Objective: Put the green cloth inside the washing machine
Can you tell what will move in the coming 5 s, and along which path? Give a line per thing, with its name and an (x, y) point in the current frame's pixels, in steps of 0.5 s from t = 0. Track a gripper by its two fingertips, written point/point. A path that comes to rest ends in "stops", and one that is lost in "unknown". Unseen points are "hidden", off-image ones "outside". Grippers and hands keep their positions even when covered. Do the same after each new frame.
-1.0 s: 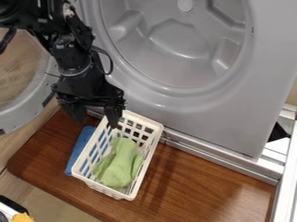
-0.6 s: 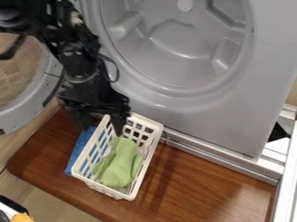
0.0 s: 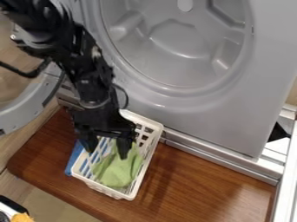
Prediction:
green cloth: (119, 164) (118, 164) (113, 165) (113, 167) (114, 168) (116, 163) (137, 135) (157, 89) (171, 72) (175, 71) (178, 71)
white plastic basket: (119, 155) (117, 154) (110, 152) (110, 153) (110, 153) (112, 154) stops
black robot gripper: (91, 152)/(123, 159) (94, 157)/(126, 163) (91, 166)/(124, 171) (98, 167)/(118, 171) (104, 168)/(113, 170) (108, 156)/(117, 159) (127, 126)/(136, 128) (147, 83)/(156, 85) (164, 67)/(173, 68) (168, 68)/(179, 69) (168, 73)/(190, 74)

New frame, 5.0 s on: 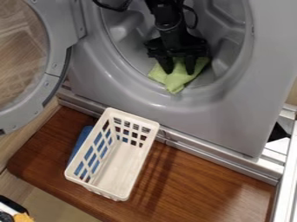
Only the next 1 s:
green cloth: (178, 71) (174, 72) (178, 81)
black robot gripper: (168, 73)/(190, 74) (164, 71)/(195, 72) (151, 69)/(186, 69)

